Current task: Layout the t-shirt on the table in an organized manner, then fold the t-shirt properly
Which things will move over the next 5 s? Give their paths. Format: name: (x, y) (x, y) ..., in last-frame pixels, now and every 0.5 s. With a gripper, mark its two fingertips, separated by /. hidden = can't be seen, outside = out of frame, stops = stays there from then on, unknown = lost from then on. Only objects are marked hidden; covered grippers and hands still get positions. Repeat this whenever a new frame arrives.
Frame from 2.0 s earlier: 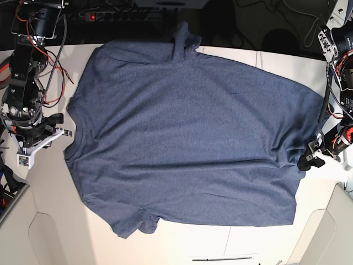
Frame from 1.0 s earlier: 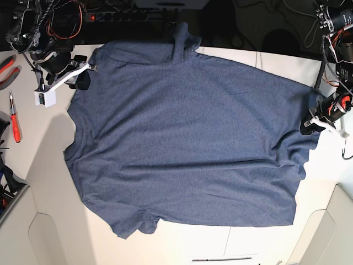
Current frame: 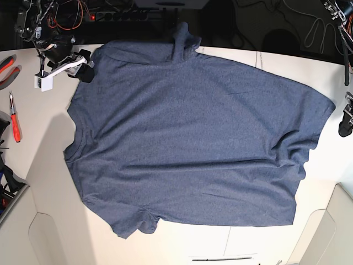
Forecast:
robot's left gripper: (343, 128)/(339, 133) (343, 128)/(339, 133) (342, 124)/(337, 128) (337, 107)/(331, 113) (332, 101)/(325, 106) (334, 100)/(327, 105) (338, 97)/(331, 102) (342, 91)/(335, 96) (332, 91)/(326, 97) (331, 92)/(326, 97) (328, 94)/(328, 94)
robot's right gripper: (90, 74)/(81, 70) (99, 67)/(90, 63) (113, 61)/(112, 60) (107, 63)/(106, 62) stops

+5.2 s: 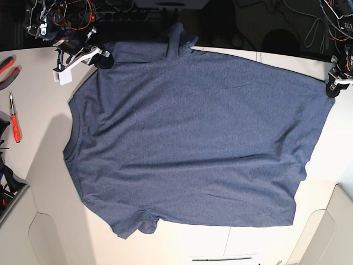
blue t-shirt: (191, 136) (191, 136) (191, 136) (191, 136) (188, 137) (182, 138) (180, 139) (176, 154) (173, 163) stops
robot's left gripper: (328, 94)/(328, 94) (328, 94)/(328, 94) (328, 96)/(327, 96) (328, 96)/(327, 96) (330, 99)/(330, 100) (326, 99)/(326, 99) (324, 95)/(324, 95) (328, 126)/(327, 126) (300, 142)/(299, 143) (302, 140)/(301, 140) (300, 135)/(299, 135)
robot's right gripper: (108, 66)/(107, 65) (108, 67)/(107, 66) (108, 68)/(107, 68) (110, 72)/(109, 71) (97, 73)/(97, 73) (85, 75)/(85, 75) (87, 73)/(86, 73) (79, 118)/(78, 118) (87, 133)/(86, 133) (90, 145)/(89, 145) (82, 142)/(81, 141)

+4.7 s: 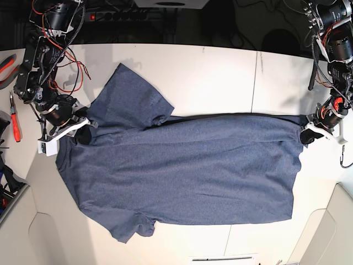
blue t-shirt: (173, 162) (173, 162) (173, 162) (173, 162) (173, 162) (174, 165) (176, 168) stops
robot's left gripper: (302, 140)/(301, 140) (303, 134)/(296, 136) (302, 135)/(296, 137) (302, 130)/(296, 131) (302, 129)/(296, 131) (302, 129)/(296, 131) (302, 130)/(295, 132) (302, 130)/(295, 132) (304, 141)/(298, 144) (305, 143)/(298, 145) (306, 159)/(302, 162)
robot's right gripper: (86, 142)/(85, 142) (85, 144)/(74, 140) (83, 151)/(72, 147) (76, 107)/(66, 103) (110, 96)/(101, 90) (132, 86)/(132, 86) (137, 165)/(136, 165) (155, 193)/(138, 194) (131, 182)/(131, 182) (99, 155)/(99, 155) (99, 154)/(98, 154)

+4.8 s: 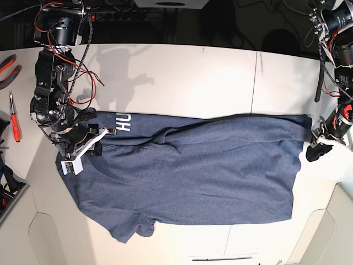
blue t-shirt: (176, 169) (176, 169) (177, 169) (177, 169) (176, 160) (174, 151) (176, 142) (179, 133) (183, 124) stops
robot's left gripper: (312, 154)/(306, 157) (305, 149)/(299, 152) (283, 136)/(282, 136) (286, 136)/(285, 136) (286, 125)/(285, 125) (285, 115)/(285, 115) (302, 91)/(301, 91) (305, 84)/(304, 84) (303, 82)/(303, 82) (309, 99)/(309, 99) (314, 111)/(308, 111)
robot's right gripper: (99, 154)/(98, 154) (99, 151)/(99, 151) (89, 141)/(88, 141) (80, 137)/(80, 137) (77, 131)/(76, 131) (75, 107)/(75, 107) (79, 94)/(79, 94) (83, 77)/(83, 77) (82, 76)/(81, 76) (81, 100)/(81, 101) (67, 165)/(52, 165)

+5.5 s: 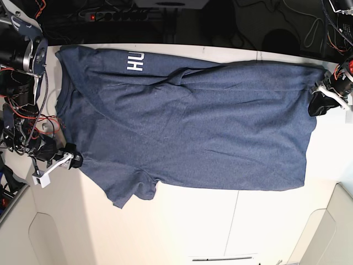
blue t-shirt: (184, 122) (184, 122) (184, 122) (184, 122) (184, 122) (184, 122) (184, 122) (184, 123) (186, 117) (187, 104) (187, 103)
robot's left gripper: (313, 111)/(307, 111) (321, 125)/(315, 125) (335, 168)/(326, 172) (304, 161)/(297, 165) (303, 173)/(296, 177) (294, 174)/(287, 177) (290, 174)/(289, 174) (299, 171)/(299, 171) (312, 149)/(312, 149) (316, 129)/(316, 129) (311, 111)/(310, 111)
robot's right gripper: (80, 165)/(67, 162) (82, 162)/(82, 162) (84, 162)/(83, 162) (84, 162)/(84, 162) (84, 162)/(84, 162) (84, 162)/(84, 162) (84, 163)/(84, 162) (83, 176)/(83, 176) (83, 156)/(83, 156) (65, 149)/(65, 148) (68, 129)/(67, 129)

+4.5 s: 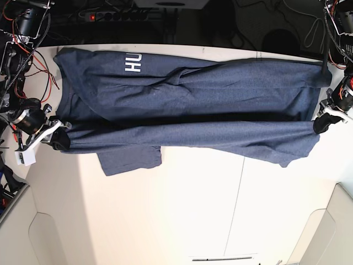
blue t-shirt: (187, 104) (187, 103) (187, 101) (188, 100) (188, 100) (188, 100) (190, 100) (191, 98) stops
robot's left gripper: (315, 129)/(314, 130) (311, 111)/(311, 112) (311, 104)/(311, 104) (334, 109)/(330, 114) stops
robot's right gripper: (67, 148)/(66, 148) (68, 130)/(67, 130) (71, 127)/(64, 126) (63, 170)/(53, 168) (87, 162)/(76, 157) (129, 160)/(118, 157) (124, 179)/(124, 179) (163, 131)/(163, 131) (171, 101)/(170, 101) (161, 129)/(147, 133) (125, 133)/(109, 142)

